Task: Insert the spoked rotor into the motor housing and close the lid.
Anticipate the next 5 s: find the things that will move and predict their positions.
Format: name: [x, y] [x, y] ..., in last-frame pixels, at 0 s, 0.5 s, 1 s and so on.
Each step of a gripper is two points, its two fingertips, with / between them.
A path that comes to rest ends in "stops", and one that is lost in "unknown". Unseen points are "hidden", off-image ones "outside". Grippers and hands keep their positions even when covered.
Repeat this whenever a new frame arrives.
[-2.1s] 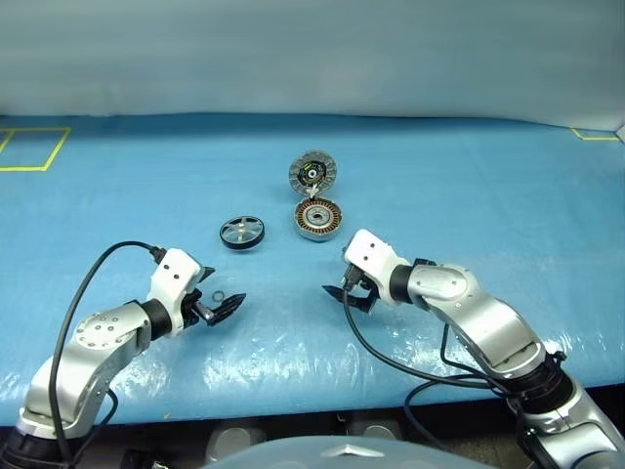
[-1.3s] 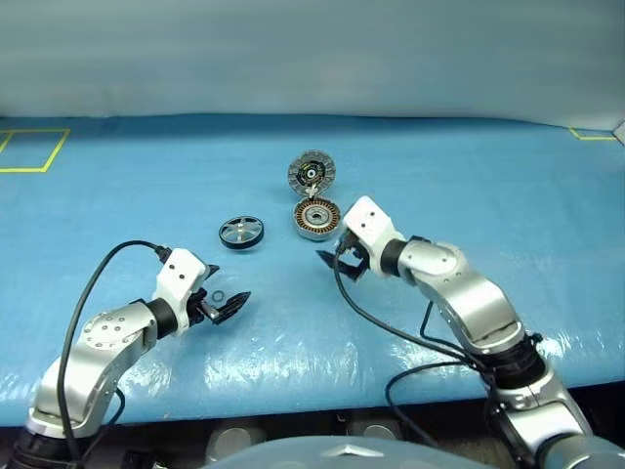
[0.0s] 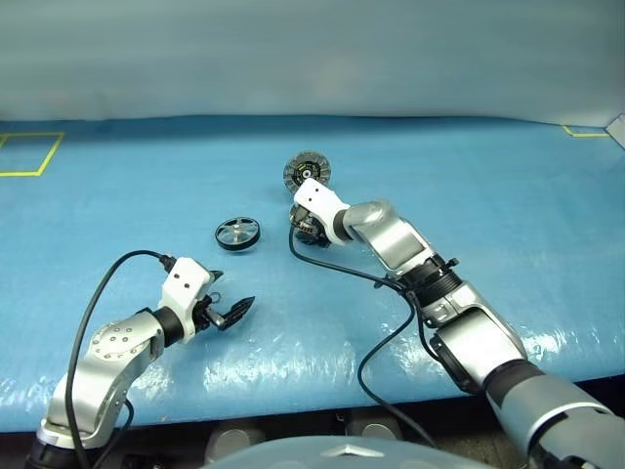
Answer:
motor housing with lid: [310, 197] [311, 206] [307, 248] [304, 255] [292, 266] stops
left gripper: [255, 297]/[224, 273] [254, 302]/[224, 278] [249, 306]/[218, 282] [249, 306]/[218, 283] [250, 305]/[219, 283] [248, 300]/[216, 278] [237, 293]/[204, 272] [241, 307]/[213, 280] [254, 311]/[227, 283] [252, 314]/[224, 286] [238, 313]/[207, 288]
right gripper: [297, 234]/[313, 212] [301, 244]/[316, 222] [293, 294]/[309, 269] [287, 300]/[304, 276] [267, 308]/[292, 275] [258, 304]/[289, 264] [282, 302]/[309, 265] [291, 298]/[320, 267] [294, 294]/[325, 265] stops

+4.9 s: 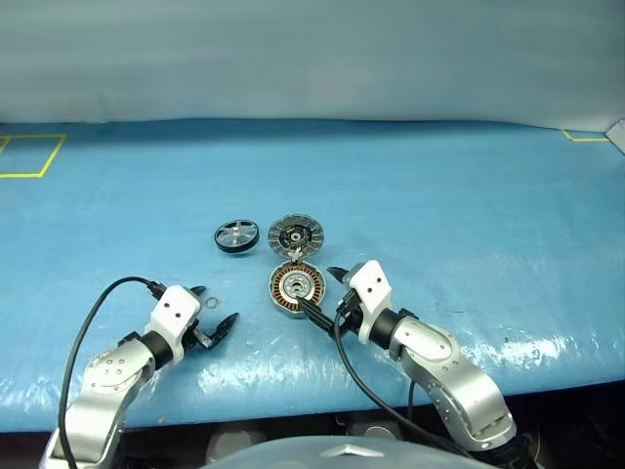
small metal ring washer: [211, 301] [211, 301] [221, 308] [237, 293] [296, 273] [298, 277] [300, 281] [303, 285] stops
left gripper: [238, 314]/[206, 288] [239, 309]/[212, 288] [231, 311]/[222, 303] [247, 295]/[238, 287] [302, 278]/[296, 266] [302, 282]/[297, 269] [306, 287]/[301, 274] [311, 291]/[306, 278] [318, 299]/[307, 266] [291, 291]/[287, 287] [280, 296]/[277, 292]
right gripper: [296, 297]/[326, 269] [297, 296]/[328, 269] [298, 295]/[328, 269] [297, 292]/[327, 266] [305, 293]/[336, 263] [312, 310]/[343, 277] [317, 312]/[349, 282] [322, 314]/[355, 287] [322, 316]/[355, 289] [331, 284]/[367, 268] [325, 275]/[350, 264]

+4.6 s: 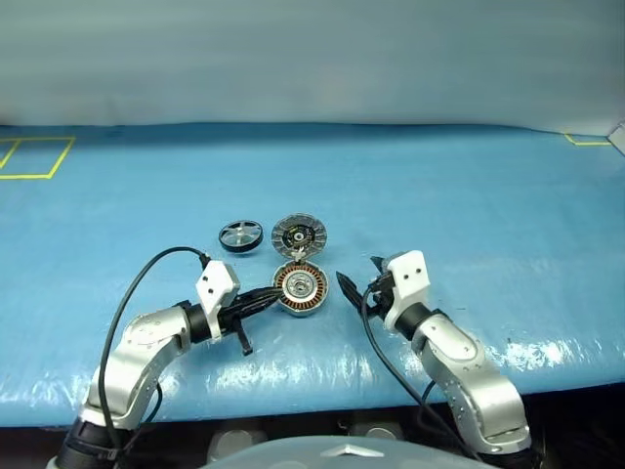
left gripper: [283, 292]/[279, 288] [279, 297]/[276, 293] [276, 302]/[272, 298] [273, 307]/[270, 303] [273, 310]/[270, 307] [272, 311]/[270, 307] [268, 303]/[265, 300] [247, 272]/[243, 268] [229, 223]/[224, 216] [237, 229]/[223, 212] [239, 235]/[227, 216]
right gripper: [336, 272]/[370, 258] [322, 276]/[345, 266] [308, 281]/[321, 274] [296, 285]/[300, 281] [295, 288]/[299, 284] [293, 286]/[297, 282] [290, 283]/[293, 279] [297, 270]/[300, 266] [322, 288]/[325, 284] [328, 292]/[331, 289] [330, 291]/[333, 288]

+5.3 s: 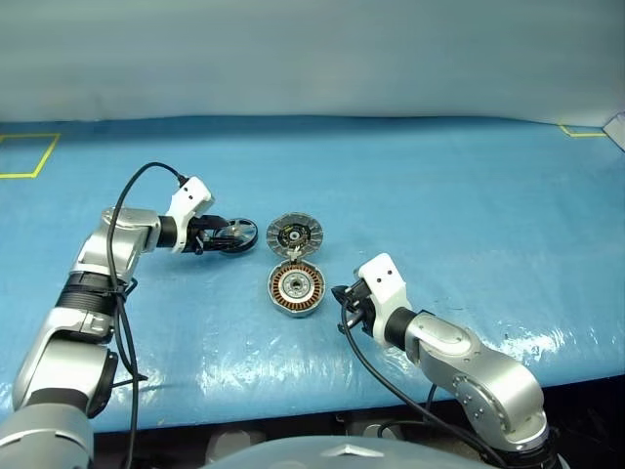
left gripper: [241, 242]/[229, 223] [240, 249]/[228, 229] [239, 250]/[228, 230] [239, 246]/[230, 230] [239, 251]/[229, 231] [237, 253]/[225, 229] [237, 249]/[227, 228] [239, 246]/[229, 228] [242, 241]/[231, 221] [243, 236]/[231, 212] [253, 238]/[240, 214]

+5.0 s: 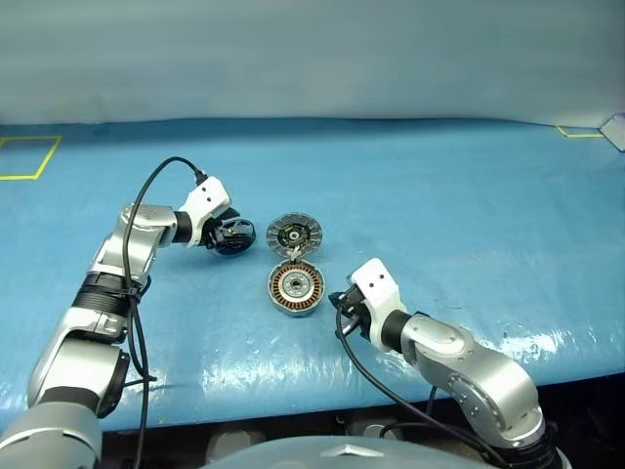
left gripper: [253, 238]/[240, 214] [250, 235]/[237, 215] [243, 241]/[232, 220] [242, 237]/[231, 217] [247, 230]/[237, 206] [234, 231]/[229, 208] [237, 233]/[233, 211] [240, 235]/[236, 215] [238, 236]/[234, 217] stops

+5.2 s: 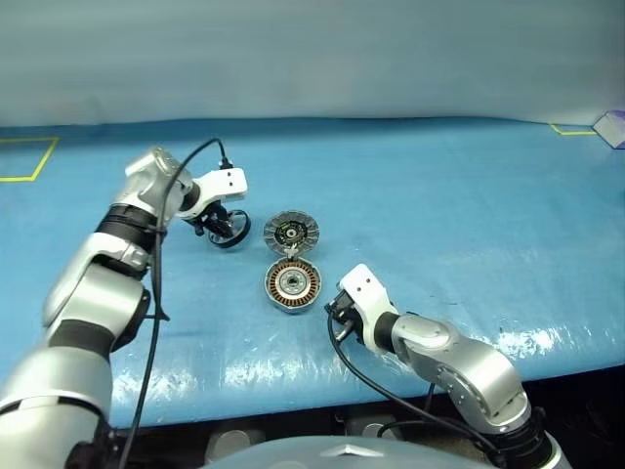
spoked rotor: [229, 229] [205, 258] [271, 261] [292, 266] [292, 273] [292, 275] [290, 274] [288, 275] [288, 279] [292, 283] [296, 283]
left gripper: [232, 235]/[229, 218] [206, 265]/[202, 247] [271, 271]/[264, 250] [291, 274]/[288, 253] [293, 282]/[291, 261] [291, 284]/[290, 262] [287, 282]/[286, 261] [284, 284]/[283, 262] [290, 292]/[289, 268] [312, 304]/[311, 274] [299, 295]/[295, 290]
right gripper: [324, 308]/[327, 304] [327, 303]/[330, 300] [321, 303]/[324, 300] [324, 310]/[327, 306] [321, 308]/[324, 305] [322, 307]/[325, 304] [322, 306]/[325, 303] [323, 307]/[326, 303] [329, 305]/[332, 301] [343, 300]/[347, 297] [347, 252]/[351, 249]

